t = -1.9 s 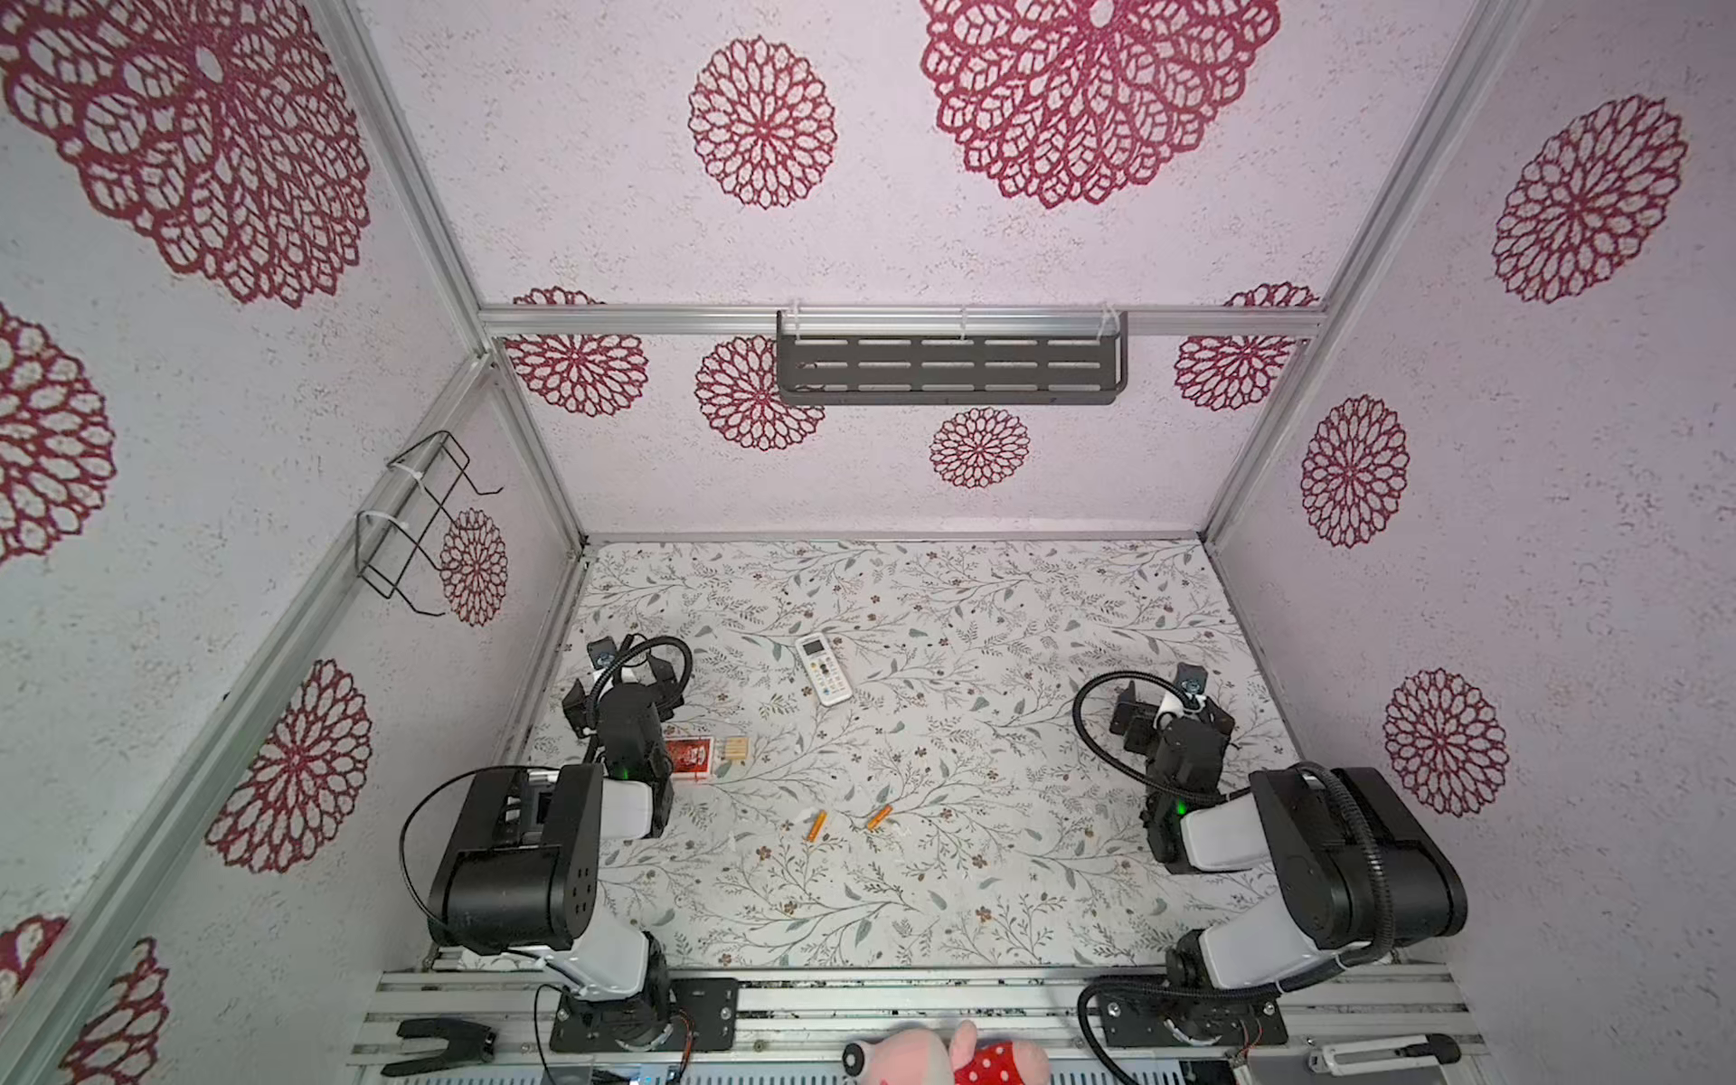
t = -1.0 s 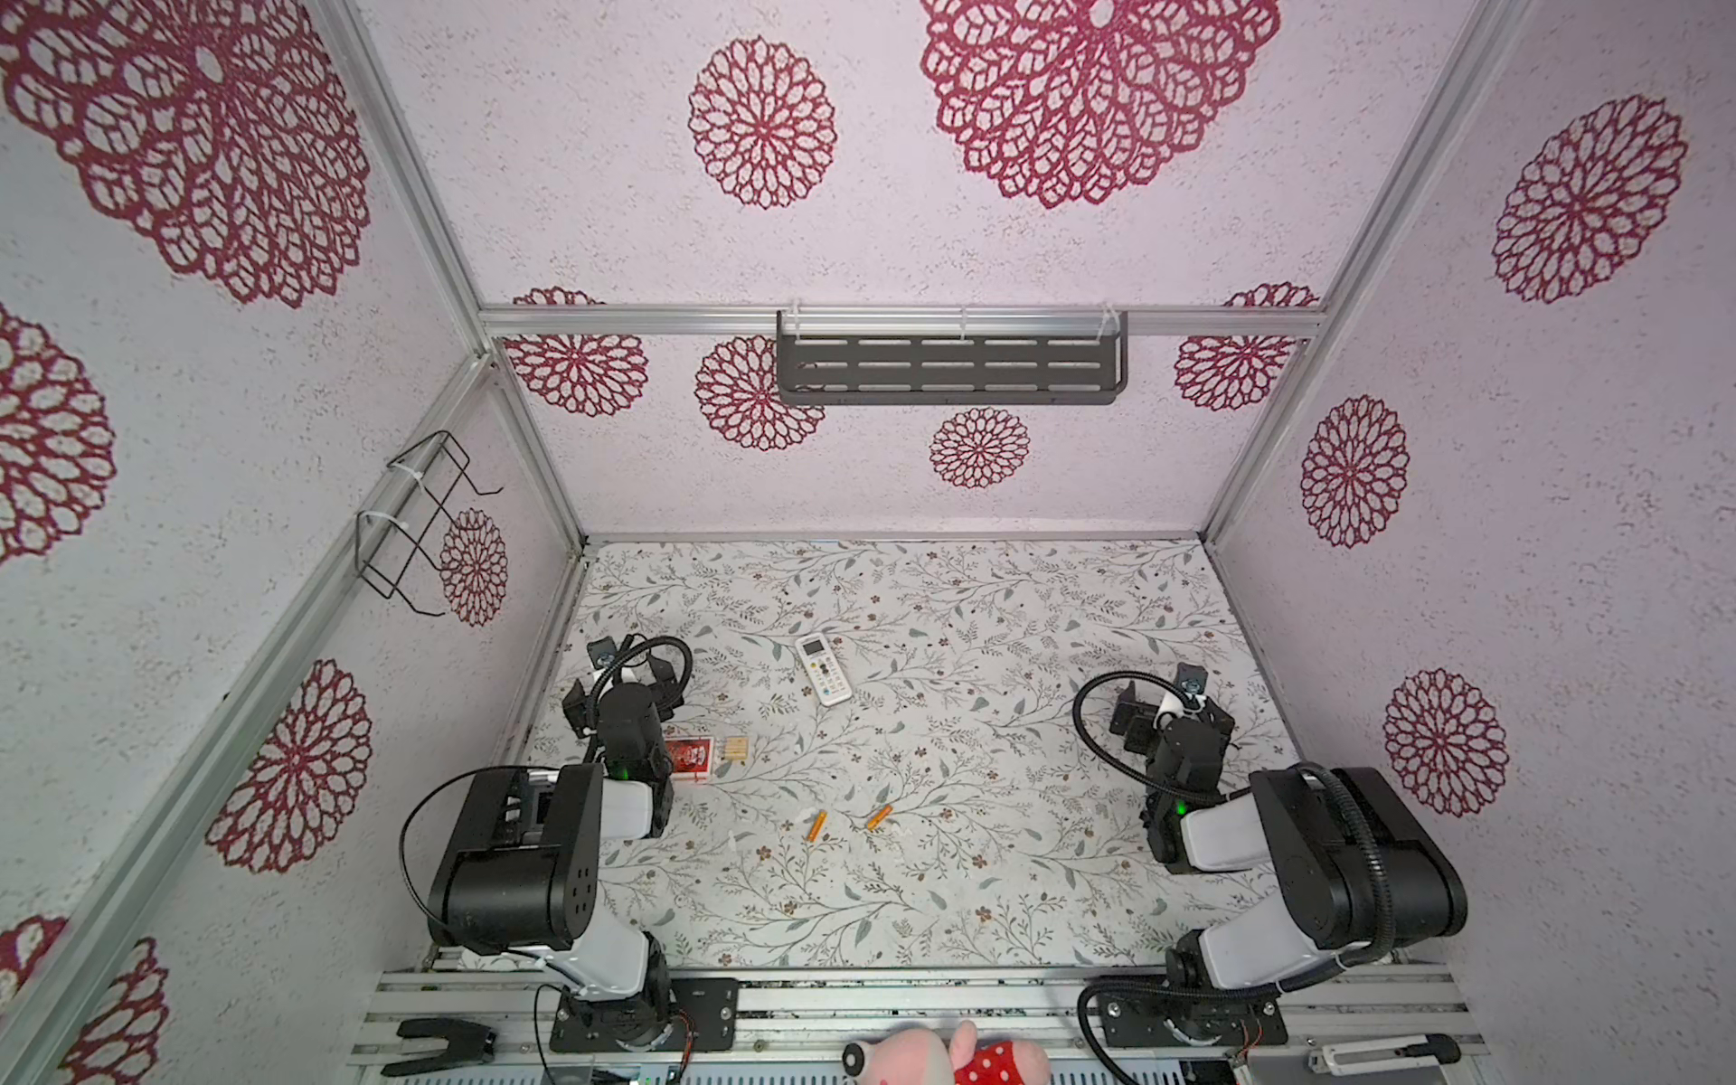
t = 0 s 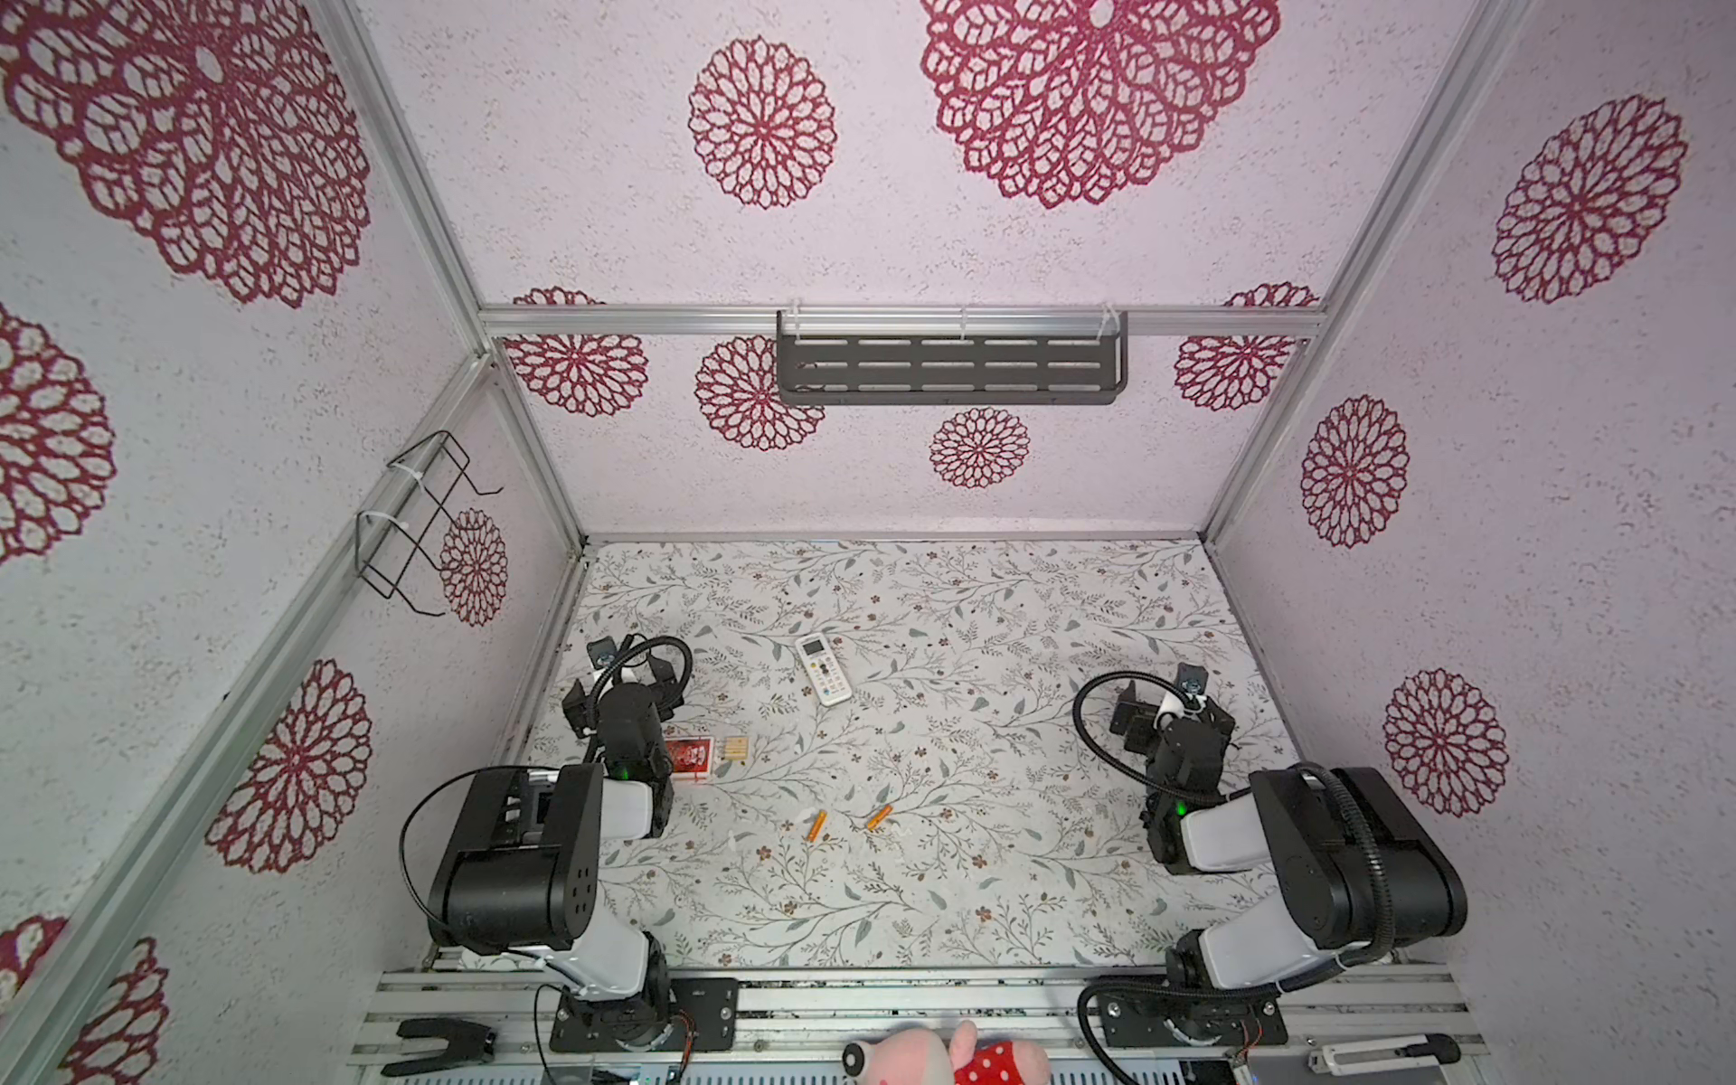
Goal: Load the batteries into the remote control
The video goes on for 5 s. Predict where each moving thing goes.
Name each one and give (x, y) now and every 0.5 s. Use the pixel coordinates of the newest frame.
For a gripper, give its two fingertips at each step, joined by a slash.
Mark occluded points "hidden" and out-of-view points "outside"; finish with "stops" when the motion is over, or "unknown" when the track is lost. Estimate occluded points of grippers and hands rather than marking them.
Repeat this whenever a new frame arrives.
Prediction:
white remote control: (822, 667) (822, 667) (822, 667) (822, 667) (822, 667) (822, 673) (824, 683) (827, 686) (841, 669) (852, 660) (859, 664)
robot's left gripper: (581, 683)/(647, 658) (581, 660)/(651, 631) (702, 638)/(767, 617) (770, 651)/(829, 630) (781, 664)/(834, 643) (790, 665)/(830, 648) (799, 667)/(828, 655) (814, 667)/(842, 653) (836, 635)/(857, 631) (853, 627)/(864, 632) (864, 628)/(866, 640)
robot's right gripper: (1133, 685)/(1205, 700) (1157, 667)/(1233, 692) (1070, 666)/(1138, 685) (935, 730)/(1000, 710) (925, 740)/(988, 716) (926, 741)/(989, 718) (934, 734)/(1000, 715) (921, 731)/(985, 716) (892, 719)/(940, 705) (872, 715)/(901, 695) (859, 720)/(875, 697)

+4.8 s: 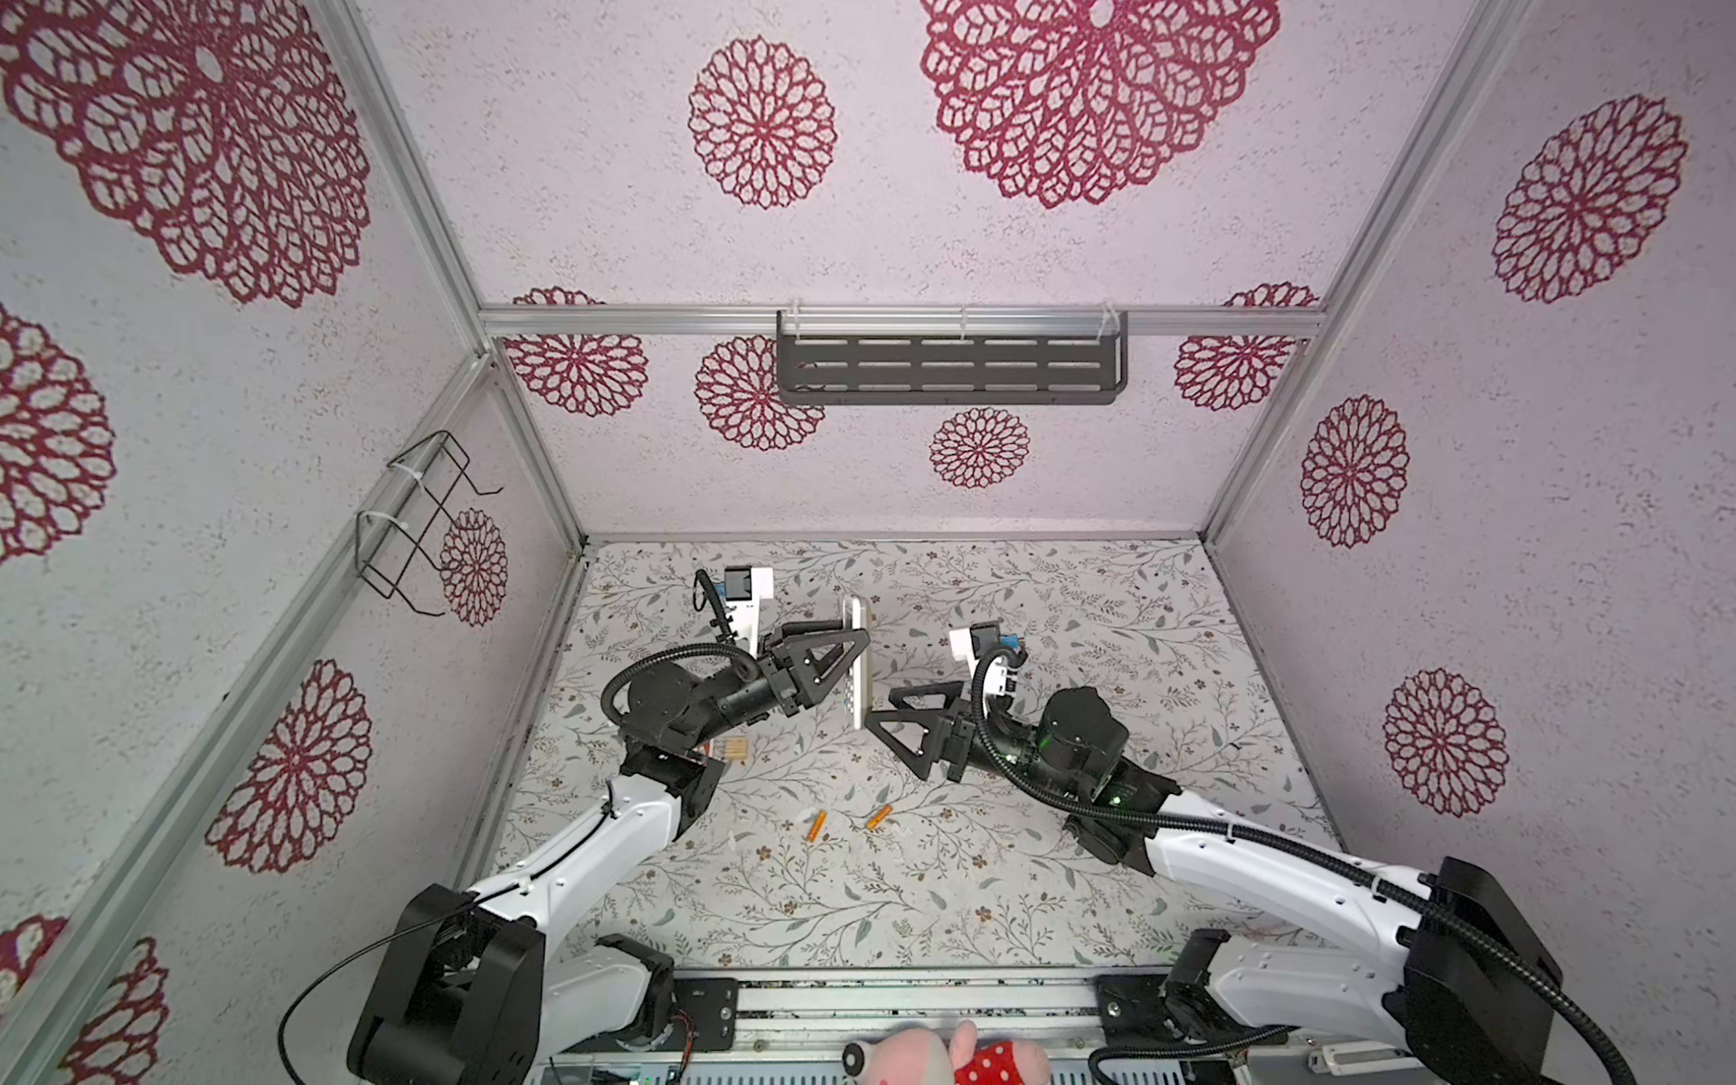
white remote control: (857, 662) (861, 667) (864, 669) (866, 666) (870, 665) (878, 666) (884, 673) (879, 683) (882, 686) (884, 686) (860, 692)
robot's left gripper: (859, 625)/(864, 635) (868, 632)/(868, 645) (872, 634)/(871, 648) (874, 633)/(871, 647) (873, 631)/(875, 644) (818, 603)/(855, 617) (838, 636)/(883, 640) (854, 635)/(889, 637) (867, 637)/(890, 638) (874, 637)/(889, 637) (846, 641)/(861, 641)
robot's right gripper: (867, 718)/(889, 695) (861, 719)/(868, 694) (853, 728)/(857, 702) (853, 725)/(855, 708) (855, 723)/(858, 708) (871, 709)/(888, 696) (866, 716)/(892, 703) (864, 719)/(892, 704) (869, 721)/(898, 706) (869, 721)/(898, 707) (872, 740)/(919, 703)

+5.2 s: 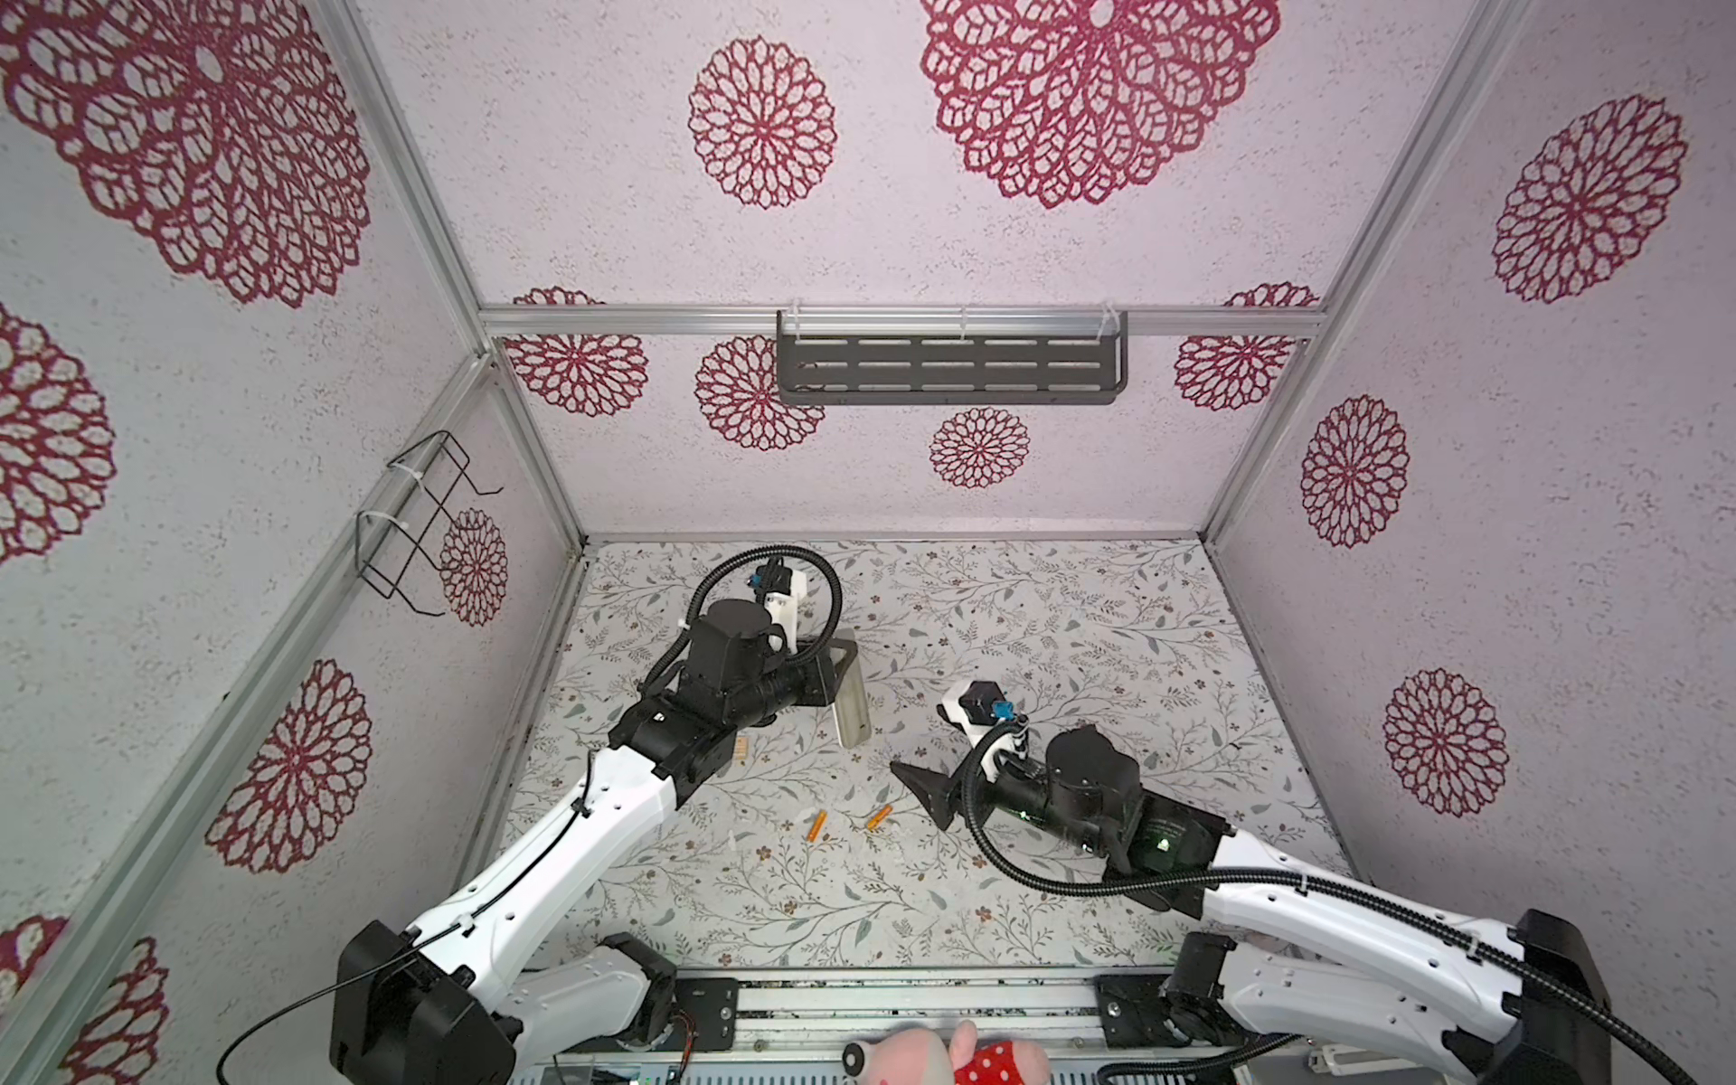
white remote control: (849, 694) (849, 754) (849, 765) (849, 770) (849, 770) (851, 774) (852, 776) (854, 781) stops
robot's left gripper: (840, 650)/(854, 649) (845, 704)/(857, 703) (848, 721)/(858, 719) (851, 727)/(861, 724) (853, 724)/(862, 722) (853, 726)/(862, 724) (853, 730)/(862, 727) (856, 735)/(865, 733) stops
robot's right gripper: (892, 768)/(935, 713) (876, 803)/(898, 745) (862, 812)/(873, 772) (857, 815)/(865, 779) (858, 812)/(867, 777) (860, 813)/(868, 774) (861, 803)/(871, 766) (862, 819)/(871, 778) (862, 833)/(868, 791) stops

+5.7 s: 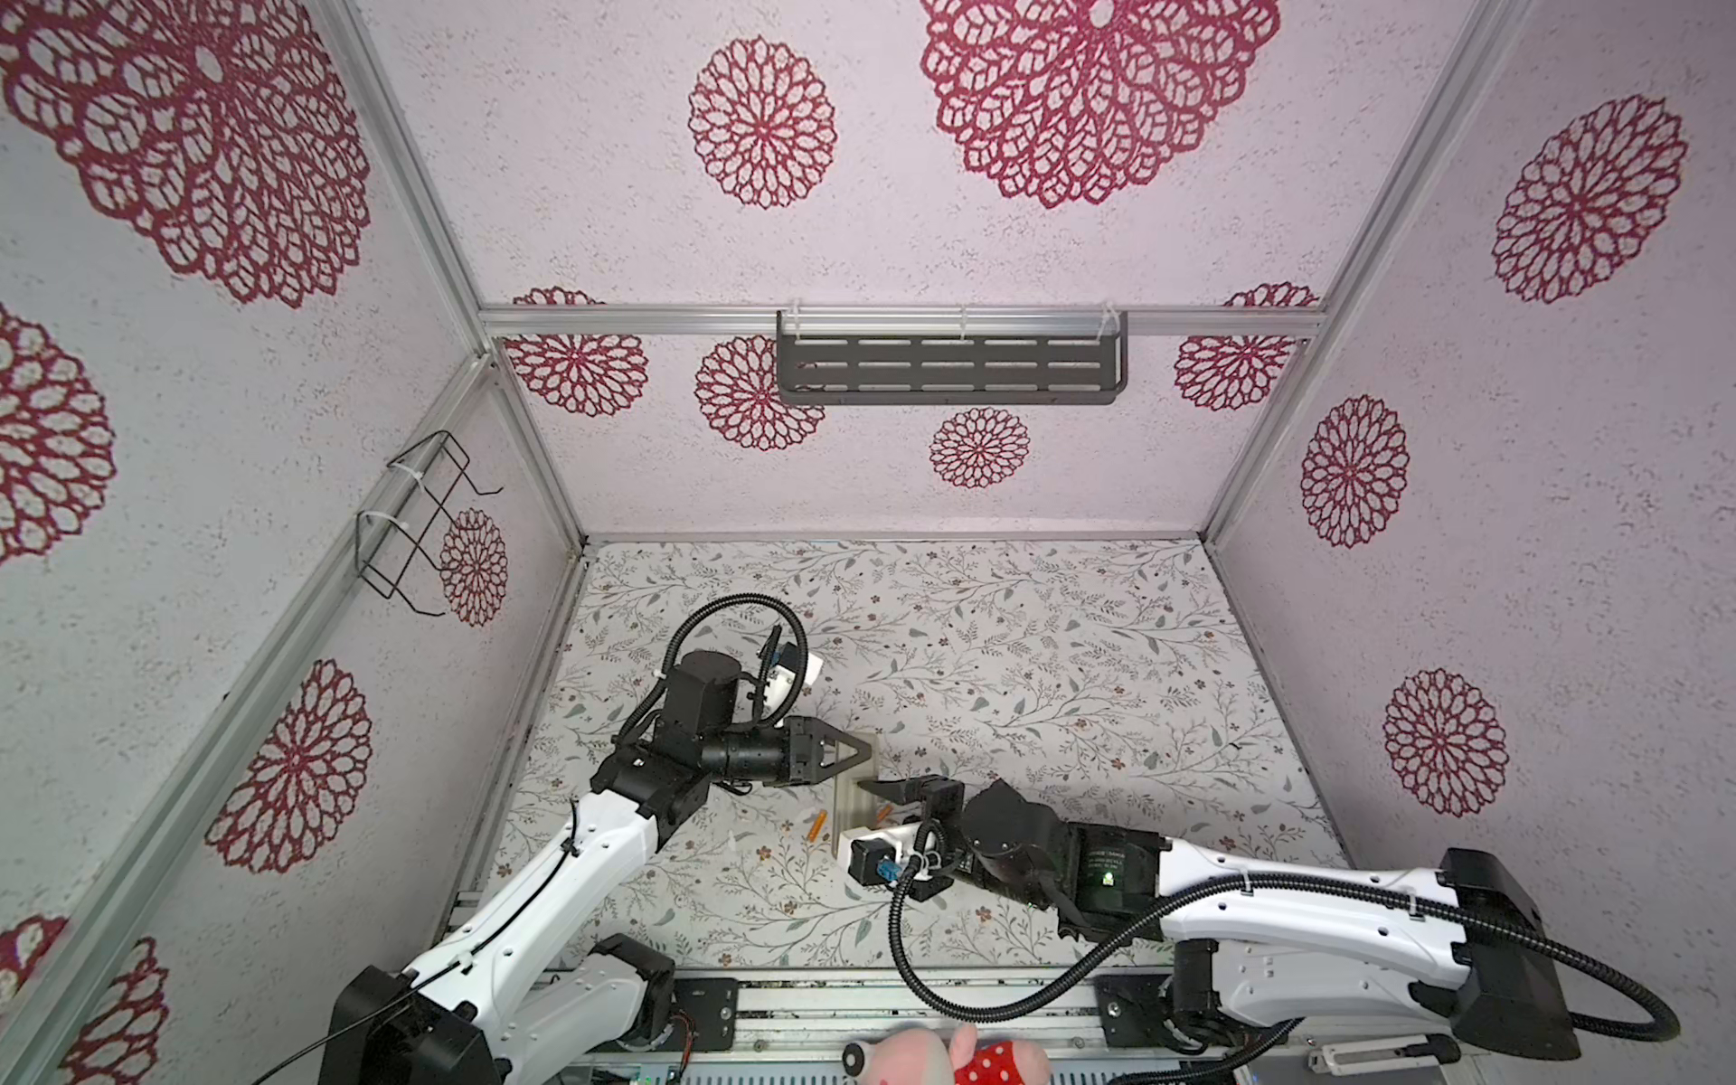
robot's right gripper: (854, 842)/(860, 788) (854, 847)/(859, 792) (855, 850)/(860, 794) (856, 860)/(860, 804) (852, 854)/(854, 806) (849, 844)/(850, 809) (850, 840)/(852, 809) (851, 810)/(856, 780) (850, 843)/(854, 805) (849, 856)/(850, 818) (847, 860)/(848, 821)

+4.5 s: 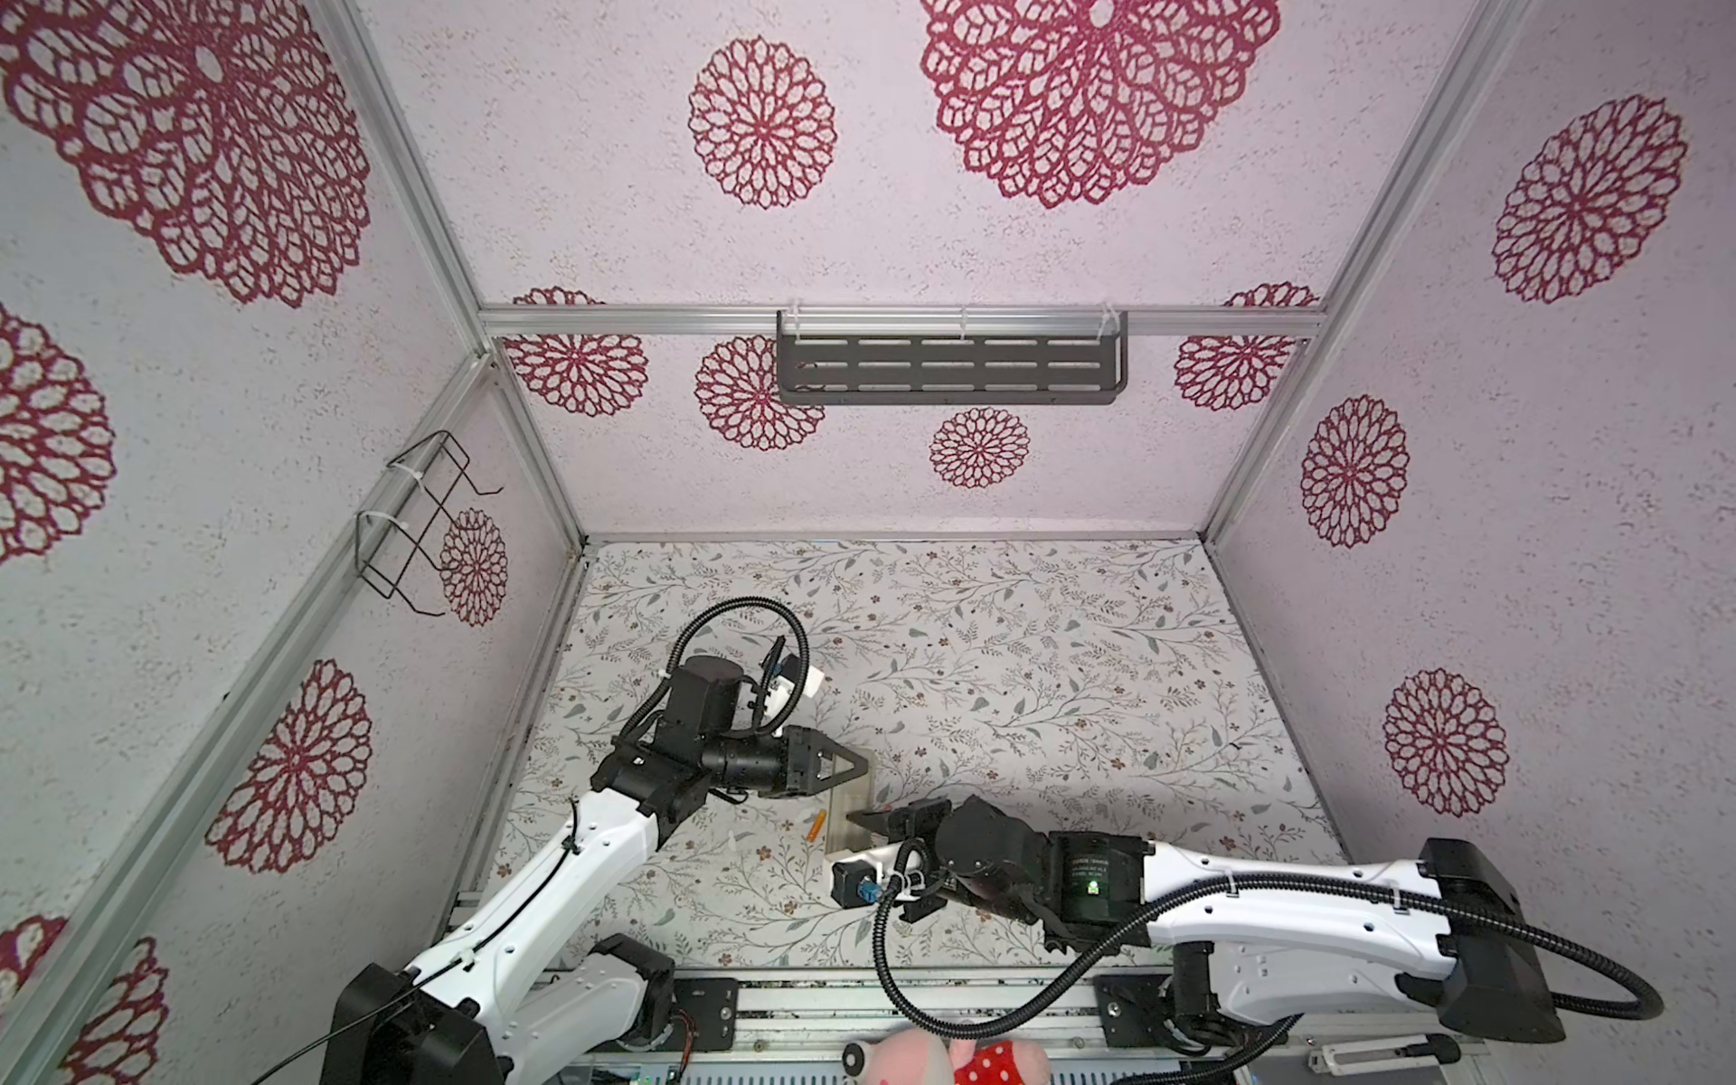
robot's right gripper: (849, 856)/(850, 818) (847, 860)/(848, 821) (847, 858)/(848, 820) (847, 849)/(848, 818) (849, 842)/(850, 818) (852, 817)/(855, 794) (846, 844)/(848, 811) stops

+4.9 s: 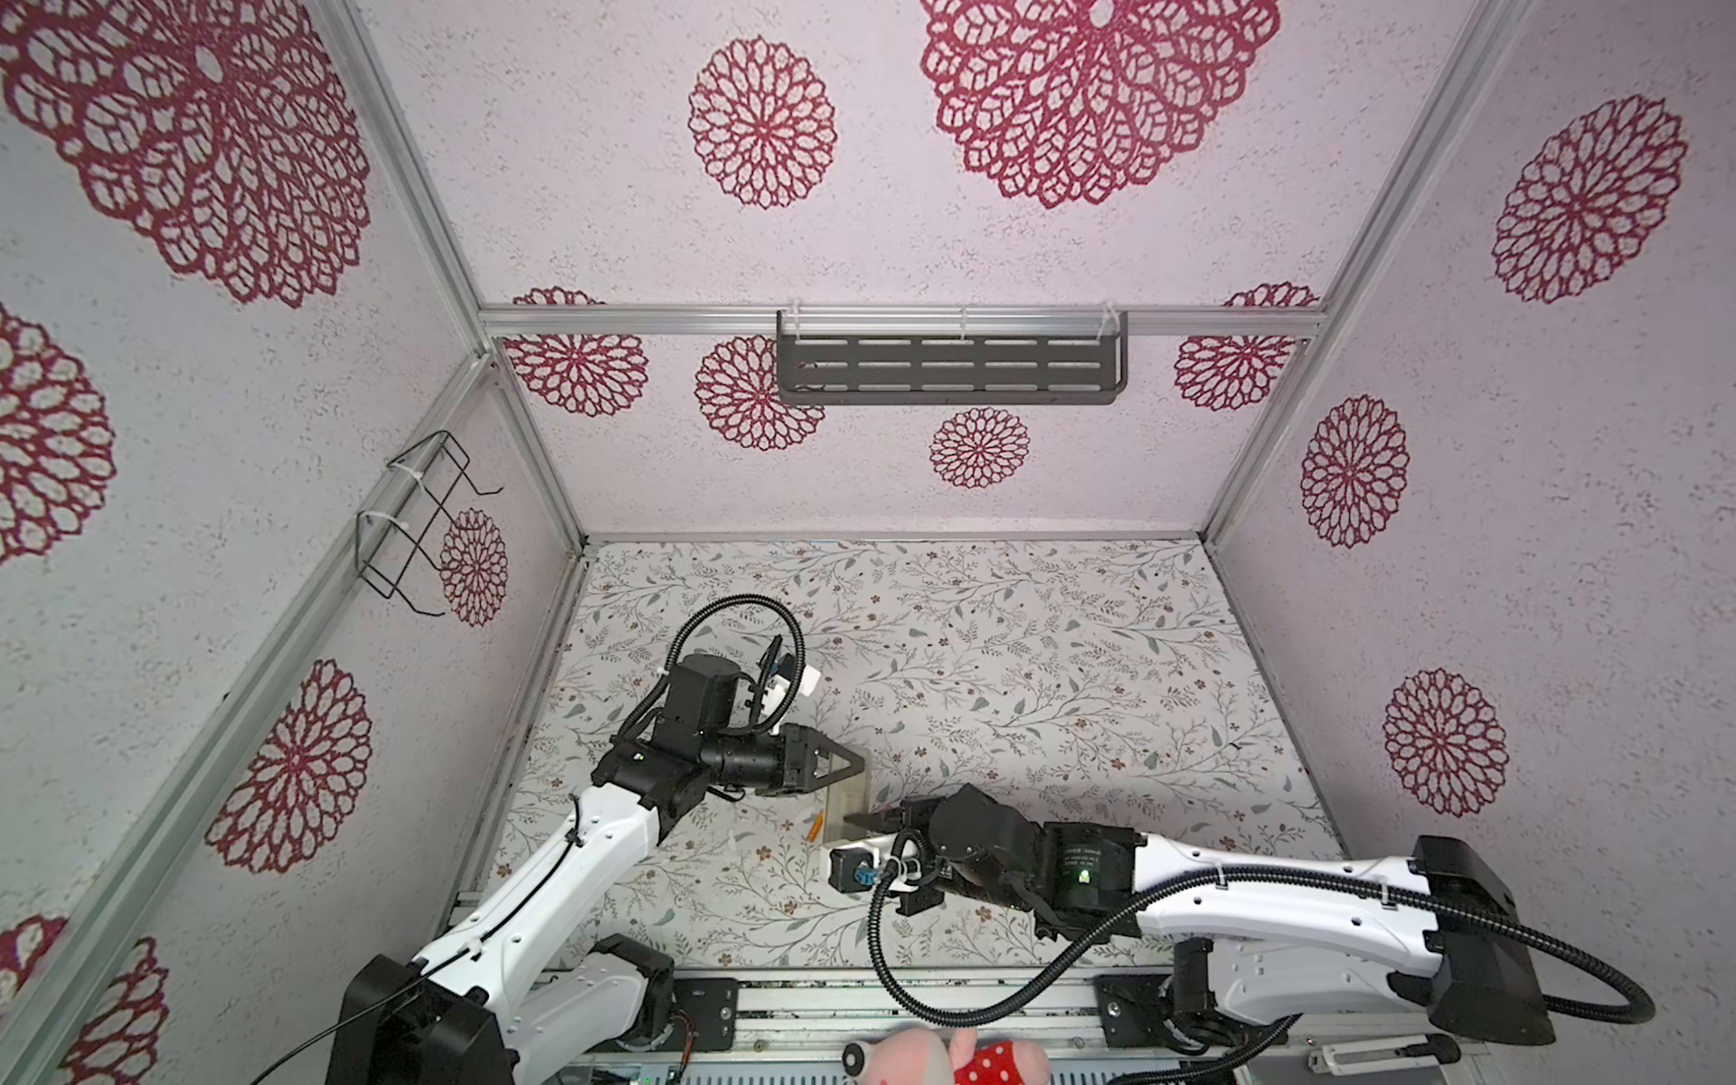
robot's right gripper: (846, 855)/(847, 822) (846, 856)/(848, 822) (847, 861)/(848, 825) (844, 852)/(845, 822) (845, 843)/(846, 822) (847, 838)/(848, 820) (848, 835)/(850, 818) (852, 828)/(853, 813) (851, 825)/(854, 804) (851, 824)/(856, 790) (849, 828)/(858, 781)

